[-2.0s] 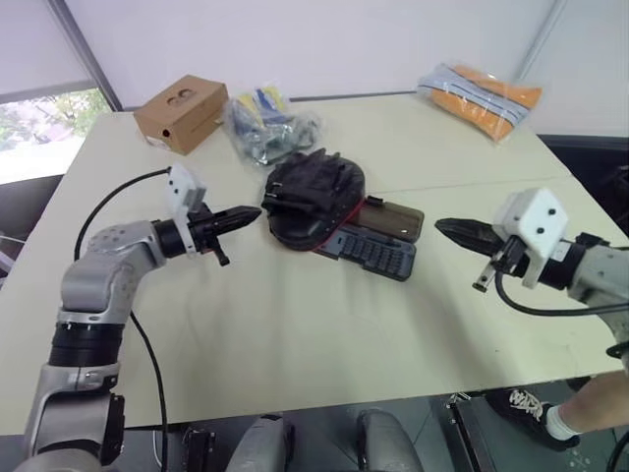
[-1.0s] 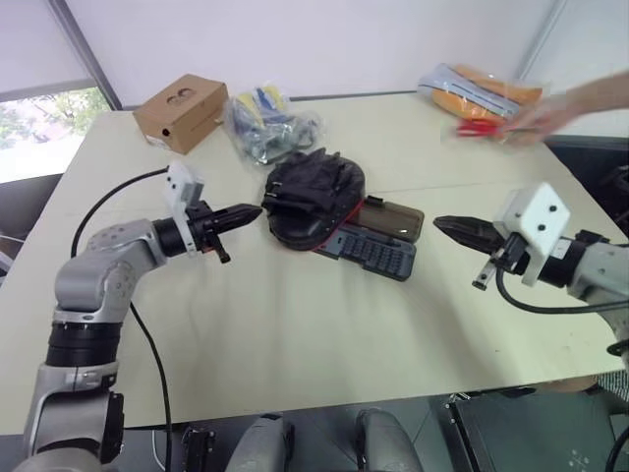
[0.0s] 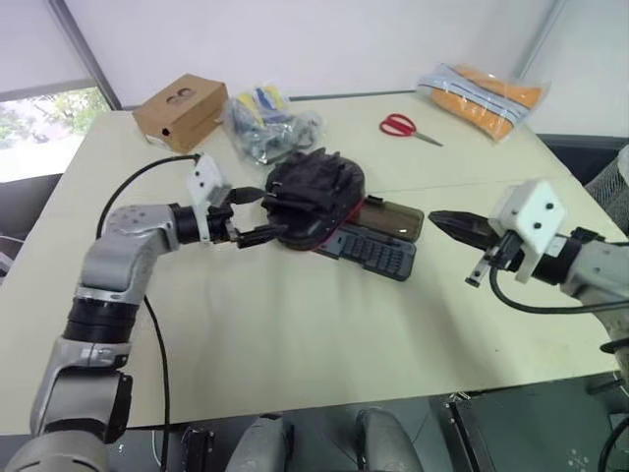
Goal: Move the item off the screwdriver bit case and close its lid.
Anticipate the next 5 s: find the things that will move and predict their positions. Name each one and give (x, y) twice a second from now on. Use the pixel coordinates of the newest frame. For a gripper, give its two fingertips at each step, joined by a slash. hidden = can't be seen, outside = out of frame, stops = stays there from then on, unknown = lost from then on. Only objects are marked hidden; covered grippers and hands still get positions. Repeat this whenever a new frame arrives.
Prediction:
black and red boxing mitt: (314, 200) (316, 190) (317, 185) (317, 183) (317, 182) (313, 180) (286, 140) (183, 143) (84, 190) (65, 204) (73, 210)
left gripper: (265, 193)/(288, 228) (276, 177)/(303, 209) (287, 170)/(310, 195) (291, 172)/(307, 189) (295, 175)/(303, 183) (292, 173)/(299, 180) (260, 130)/(268, 137) (153, 133)/(161, 138) (59, 182)/(67, 184) (42, 197)/(75, 202) (51, 201)/(126, 210)
right gripper: (429, 217)/(430, 214) (423, 220)/(425, 217) (420, 222)/(422, 219) (420, 221)/(422, 218) (421, 220)/(423, 217) (421, 219)/(423, 216) (401, 224)/(403, 221) (380, 226)/(382, 223) (361, 228)/(363, 225) stops

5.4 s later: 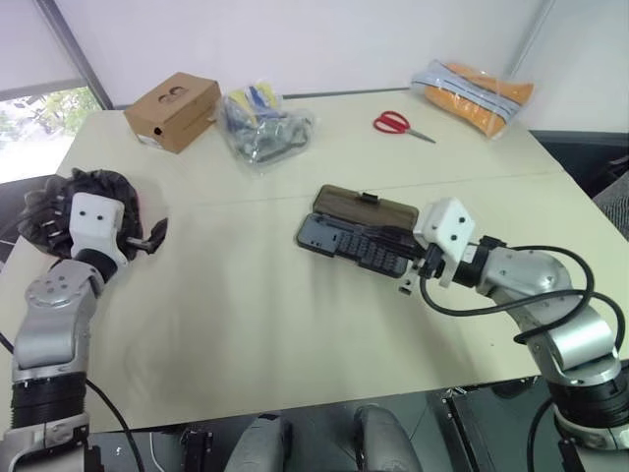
black and red boxing mitt: (79, 215) (79, 216) (76, 220) (72, 222) (69, 224) (67, 225) (62, 227) stops
screwdriver bit case: (358, 231) (358, 231) (355, 230) (353, 230) (354, 230) (361, 242) (356, 255) (345, 264) (333, 273) (327, 284) (329, 289)
red-handled scissors: (399, 126) (399, 126) (397, 125) (393, 124) (391, 124) (390, 124) (386, 123) stops
left gripper: (59, 205)/(166, 217) (197, 201)/(248, 225) (264, 210)/(287, 235) (271, 213)/(294, 238) (270, 212)/(294, 237) (267, 209)/(292, 232) (263, 206)/(290, 229) stops
right gripper: (363, 232)/(365, 229) (388, 218)/(392, 212) (394, 206)/(413, 196) (396, 212)/(427, 197) (405, 221)/(427, 209) (408, 228)/(417, 222) (399, 235)/(405, 231) (388, 240)/(393, 237) (376, 245)/(382, 242) (368, 252)/(374, 249) (366, 255)/(372, 252)

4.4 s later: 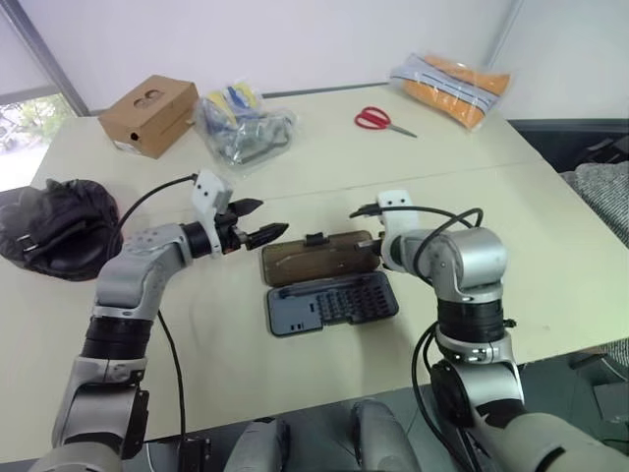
black and red boxing mitt: (58, 230) (58, 230) (63, 226) (66, 225) (67, 225) (67, 225) (68, 225) (71, 225) (70, 225) stops
screwdriver bit case: (327, 283) (327, 289) (334, 290) (334, 290) (334, 290) (334, 290) (335, 290) (337, 291) (334, 287) (331, 283) (327, 283)
left gripper: (263, 202)/(289, 225) (263, 203)/(289, 226) (263, 202)/(289, 226) (268, 208)/(292, 233) (283, 221)/(294, 236) (298, 262)/(299, 265) (305, 309)/(306, 312) (307, 313)/(308, 316) (304, 308)/(305, 311) (302, 303)/(302, 306) (301, 297)/(301, 300)
right gripper: (369, 251)/(374, 248) (366, 255)/(371, 252) (370, 257)/(375, 254) (369, 252)/(395, 242) (373, 235)/(405, 225) (369, 225)/(392, 219) (350, 232)/(358, 230) (336, 241)/(339, 238) (333, 242)/(336, 239) stops

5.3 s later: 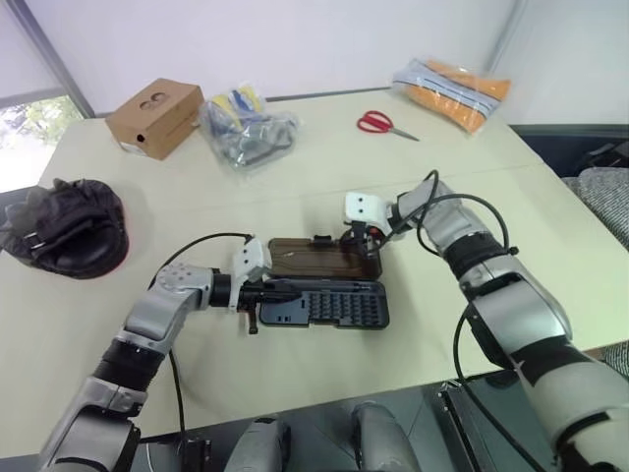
black and red boxing mitt: (64, 228) (62, 229) (65, 227) (69, 225) (69, 225) (69, 225) (72, 224) (76, 221) (78, 220) (82, 218) (84, 218)
screwdriver bit case: (323, 283) (323, 282) (324, 280) (324, 281) (325, 281) (327, 285) (331, 296) (335, 305) (336, 304) (338, 303) (340, 301)
red-handled scissors: (383, 125) (383, 125) (386, 125) (389, 125) (389, 125) (389, 125) (391, 125) (396, 126) stops
left gripper: (301, 292)/(301, 295) (294, 255)/(295, 257) (278, 206)/(279, 208) (268, 220)/(270, 222) (274, 233)/(279, 238) (283, 246)/(287, 250) (292, 277)/(293, 281) (302, 290)/(303, 293) (323, 266)/(324, 269) (337, 269)/(338, 272) (340, 273)/(340, 276)
right gripper: (329, 246)/(332, 243) (329, 241)/(332, 238) (332, 232)/(334, 229) (337, 233)/(337, 222) (347, 239)/(343, 210) (371, 233)/(375, 191) (382, 254)/(384, 209) (350, 319)/(339, 276) (328, 350)/(325, 328) (331, 341)/(333, 337) (333, 327)/(335, 323)

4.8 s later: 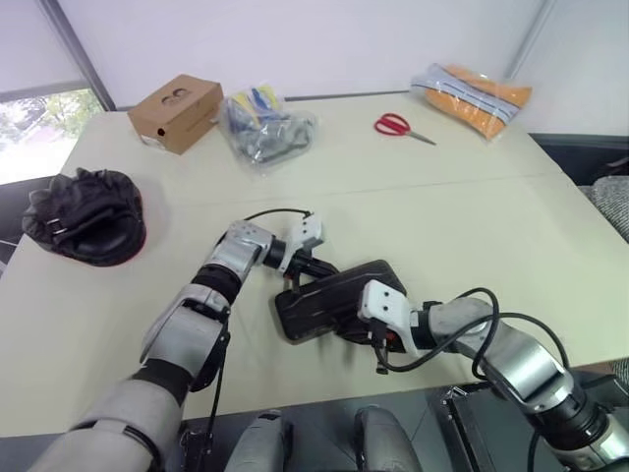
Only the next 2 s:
left gripper: (340, 273)/(340, 276) (341, 272)/(341, 275) (342, 270)/(342, 273) (343, 269)/(343, 272) (329, 252)/(330, 254)
right gripper: (333, 329)/(335, 325) (332, 324)/(334, 320) (331, 318)/(333, 314) (333, 317)/(335, 313) (363, 305)/(365, 302)

